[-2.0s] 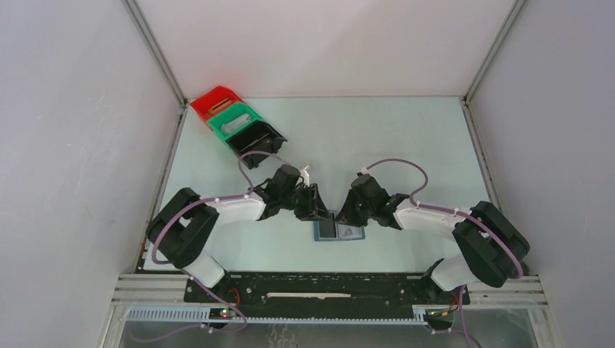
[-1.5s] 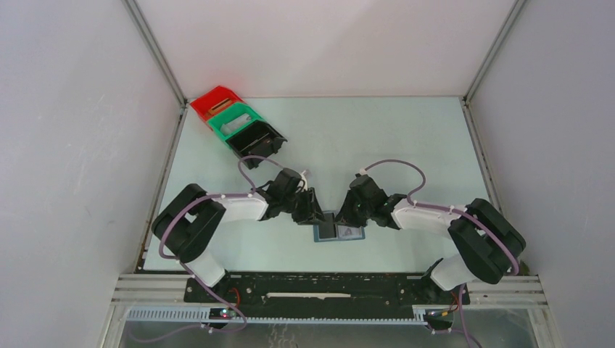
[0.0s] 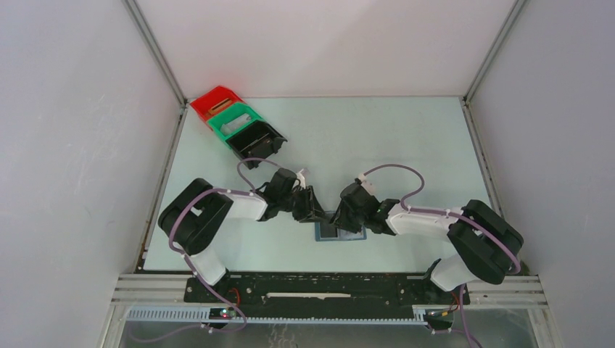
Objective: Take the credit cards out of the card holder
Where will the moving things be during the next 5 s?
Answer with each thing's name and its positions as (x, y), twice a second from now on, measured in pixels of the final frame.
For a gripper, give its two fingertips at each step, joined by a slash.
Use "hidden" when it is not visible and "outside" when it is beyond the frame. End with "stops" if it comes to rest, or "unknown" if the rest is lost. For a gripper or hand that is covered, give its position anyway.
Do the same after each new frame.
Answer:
robot's left gripper: (322, 220)/(327, 218) (322, 220)/(327, 218) (317, 223)/(322, 221) (318, 221)/(324, 220) (317, 222)/(323, 221) (317, 222)/(323, 221) (316, 223)/(322, 222) (300, 207)/(306, 205) (303, 210)/(310, 209) (324, 224)/(331, 223) (336, 220)/(342, 218)
robot's right gripper: (332, 222)/(339, 225) (333, 222)/(340, 226) (337, 224)/(343, 227) (356, 216)/(362, 219) (354, 220)/(360, 223) (350, 221)/(355, 224) (345, 222)/(350, 224) (322, 209)/(328, 212) (331, 214)/(336, 216) (354, 219)/(358, 221) (354, 219)/(358, 221)

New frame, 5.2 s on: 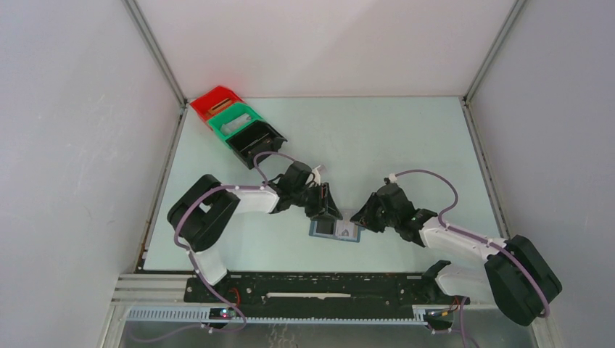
silver credit card: (347, 225) (347, 225) (347, 225) (346, 225) (345, 225) (341, 224) (339, 223) (329, 221) (319, 218) (316, 216) (310, 193)
robot's left gripper: (336, 220)/(342, 218) (334, 223)/(341, 220) (334, 222)/(341, 220) (334, 222)/(340, 220) (334, 222)/(340, 220) (333, 221)/(338, 220) (332, 220)/(332, 220) (322, 218)/(322, 218) (313, 213)/(313, 213) (311, 215)/(311, 215) (307, 198)/(307, 198)
robot's right gripper: (352, 219)/(356, 221) (350, 220)/(353, 221) (352, 220)/(355, 222) (350, 218)/(354, 220) (349, 221)/(353, 223) (347, 220)/(350, 222) (345, 220)/(349, 221) (345, 220)/(348, 221) (346, 220)/(349, 222) (346, 218)/(349, 220) (335, 212)/(342, 214)

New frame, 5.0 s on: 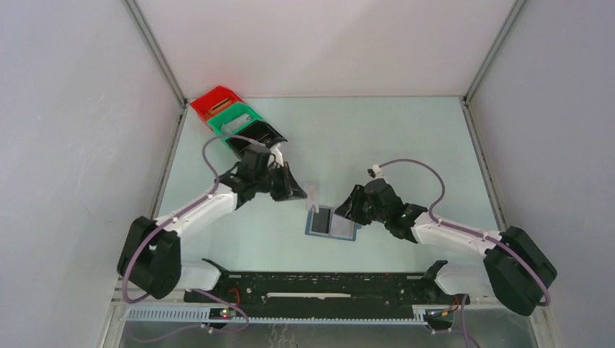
silver credit card: (313, 197) (260, 140) (241, 119) (238, 121) hidden hidden hidden (235, 123) stops
robot's left gripper: (306, 195)/(306, 195) (256, 140)/(256, 140) (233, 114)/(233, 114) (228, 118)/(228, 118) (229, 129)/(227, 124) (239, 119)/(239, 113) (288, 153)/(291, 150) (305, 194)/(310, 192) (304, 205)/(309, 204) (304, 207)/(308, 205) (289, 192)/(295, 191)
robot's right gripper: (336, 211)/(343, 214) (368, 195)/(375, 199) (376, 202)/(382, 206) (376, 204)/(383, 209) (378, 204)/(385, 209) (378, 203)/(384, 208) (350, 217)/(356, 220) (348, 221)/(354, 224) (345, 221)/(350, 224) (336, 215)/(341, 218) (314, 205)/(319, 207)

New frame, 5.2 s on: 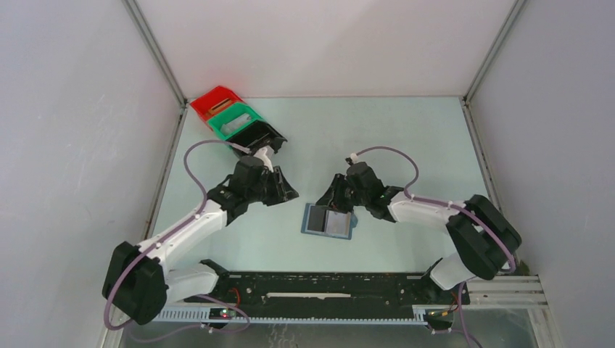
robot's left gripper: (291, 196)/(297, 195) (302, 217)/(308, 215) (304, 219)/(309, 218) (305, 219)/(310, 218) (305, 219)/(310, 218) (294, 210)/(300, 208) (290, 207)/(299, 205) (307, 208)/(313, 206) (310, 212)/(314, 210) (313, 211)/(317, 209) (315, 211)/(318, 210)
robot's right gripper: (317, 204)/(323, 206) (341, 220)/(347, 223) (343, 221)/(349, 224) (339, 220)/(345, 223) (322, 214)/(328, 216) (316, 212)/(323, 215) (314, 209)/(322, 212) (322, 211)/(326, 213) (323, 215)/(325, 216) (326, 215)/(326, 215) (333, 216)/(333, 216)

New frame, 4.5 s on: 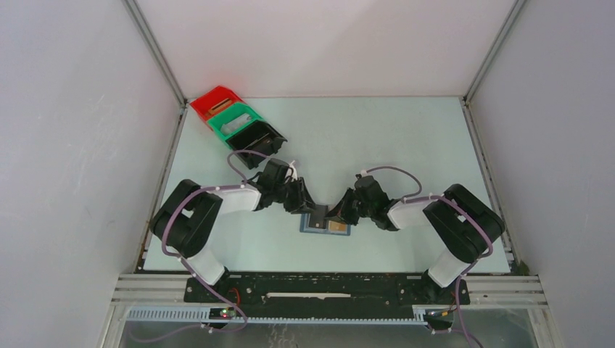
black credit card: (318, 217) (325, 218) (331, 216) (337, 212) (332, 203) (324, 202) (314, 192) (280, 158) hidden hidden hidden
robot's left gripper: (313, 211)/(318, 209) (314, 211)/(318, 210) (315, 211)/(319, 209) (306, 210)/(315, 208) (312, 206)/(320, 201) (318, 205)/(322, 201) (319, 203)/(319, 203) (272, 144)/(272, 144) (248, 111)/(248, 111) (253, 121)/(253, 121) (256, 143)/(256, 143)
robot's right gripper: (327, 216)/(327, 216) (334, 216)/(334, 216) (337, 215)/(337, 215) (345, 209)/(345, 209) (340, 200)/(340, 200) (332, 201)/(332, 201) (330, 200)/(331, 202) (352, 192)/(357, 197) (357, 201)/(363, 207) (358, 205)/(364, 211) (359, 207)/(366, 213)

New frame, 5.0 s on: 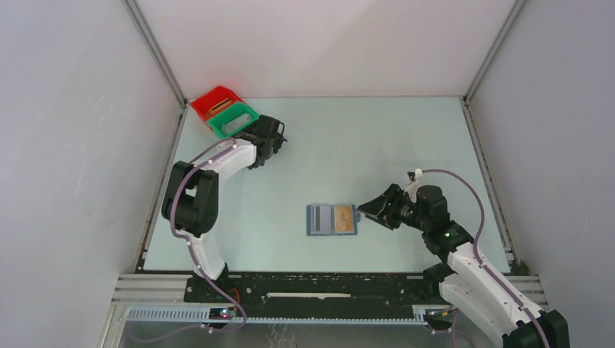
robot's left gripper: (256, 144)/(256, 144) (256, 146)/(255, 140) (254, 137)/(251, 127) (279, 138)/(284, 128) (316, 192)/(323, 188) (328, 217)/(335, 214) stops
robot's right gripper: (359, 207)/(366, 213) (361, 208)/(367, 215) (360, 207)/(367, 214) (351, 216)/(358, 220) (346, 213)/(353, 217) (346, 216)/(350, 218) (347, 216)/(351, 218) (348, 217)/(352, 219) (347, 219)/(351, 221) (342, 218)/(346, 220) (342, 217)/(346, 219)

